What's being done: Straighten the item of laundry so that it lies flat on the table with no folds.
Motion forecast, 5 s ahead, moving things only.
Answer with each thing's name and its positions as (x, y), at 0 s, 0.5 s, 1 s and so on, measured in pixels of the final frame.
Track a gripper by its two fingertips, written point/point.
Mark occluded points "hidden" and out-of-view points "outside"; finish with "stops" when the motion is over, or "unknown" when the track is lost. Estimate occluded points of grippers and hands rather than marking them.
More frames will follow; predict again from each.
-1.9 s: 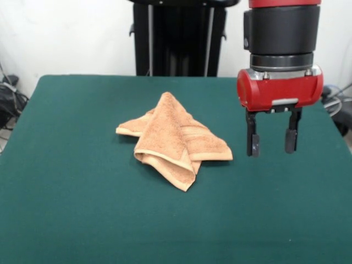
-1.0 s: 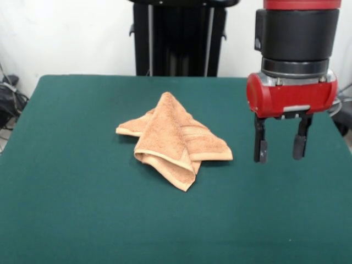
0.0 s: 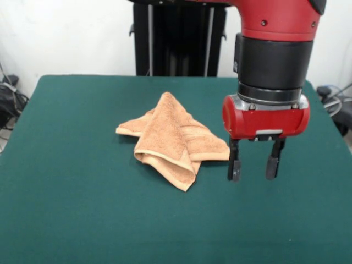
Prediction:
gripper: (272, 178)/(245, 181) (259, 183)/(233, 185) (246, 186)/(219, 187) (242, 199)/(217, 201) (240, 214)/(215, 215) (239, 221)/(213, 223) (238, 225)/(213, 227) (237, 225)/(212, 227) (237, 210)/(213, 211) (229, 193)/(206, 194) (221, 182)/(199, 183)

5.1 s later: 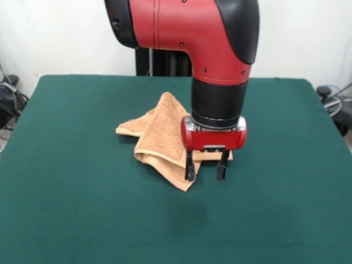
gripper: (221, 179)/(199, 180) (221, 171)/(200, 173) (220, 163)/(201, 165) (217, 156)/(198, 158) (213, 156)/(195, 158) (202, 158)/(184, 160) (195, 159)/(177, 159) (195, 158)/(178, 158) (190, 157)/(174, 156) (180, 156)/(165, 153) (162, 152)/(146, 148)

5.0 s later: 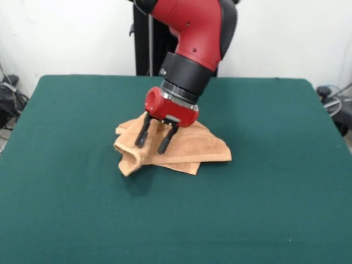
orange towel: (169, 137) (169, 137) (168, 137) (168, 137) (166, 137) (164, 138) (162, 139) (162, 141) (162, 150) (168, 161) (174, 172)
gripper: (159, 151)/(144, 147) (144, 147)/(128, 142) (135, 146)/(119, 141) (133, 145)/(116, 139) (117, 140)/(117, 140) (110, 140)/(110, 140) (108, 139)/(108, 139) (112, 147)/(112, 147) (118, 172)/(118, 172) (170, 197)/(170, 197) (209, 202)/(209, 202)

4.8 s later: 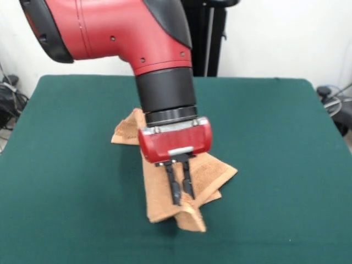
orange towel: (172, 171) (177, 174) (195, 180) (226, 186) (257, 184) (235, 195) (216, 203) (216, 206) (220, 207) (225, 207) (230, 207)
gripper: (190, 201)/(190, 201) (215, 201)/(215, 201) (237, 198)/(237, 198) (283, 188)/(283, 188) outside (316, 159)/(316, 159) (226, 177)/(226, 177) (238, 181)/(238, 181) (253, 180)/(253, 180) (288, 181)/(288, 181) (299, 181)/(299, 181)

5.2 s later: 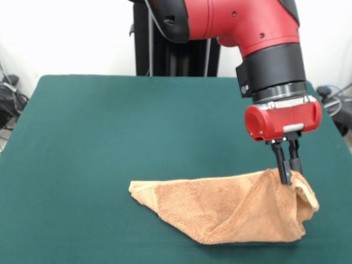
orange towel: (231, 206) (235, 198) (238, 176) (226, 150) (210, 113) (232, 64) (257, 69) (251, 109) (234, 128) (229, 131) (218, 135)
gripper: (301, 181)/(301, 181) (295, 158)/(295, 158) (278, 124)/(278, 124) (252, 89)/(252, 89) (229, 39)/(229, 39) outside outside (284, 57)/(284, 57) (253, 85)/(253, 85) (216, 95)/(216, 95) (178, 113)/(178, 113)

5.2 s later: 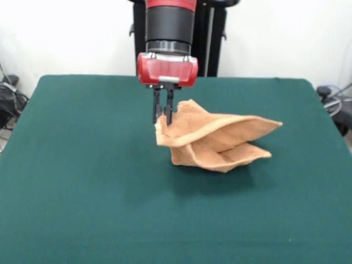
orange towel: (212, 137) (217, 147) (219, 154) (217, 162) (212, 176) stops
gripper: (167, 125)/(167, 125) (176, 148)/(176, 148) (194, 166)/(194, 166) (196, 173)/(189, 174) (205, 174)/(180, 177) (215, 168)/(190, 170) (266, 151)/(245, 151) (292, 147)/(273, 145) (247, 150)/(227, 143) (232, 138)/(213, 125) (244, 130)/(228, 113)

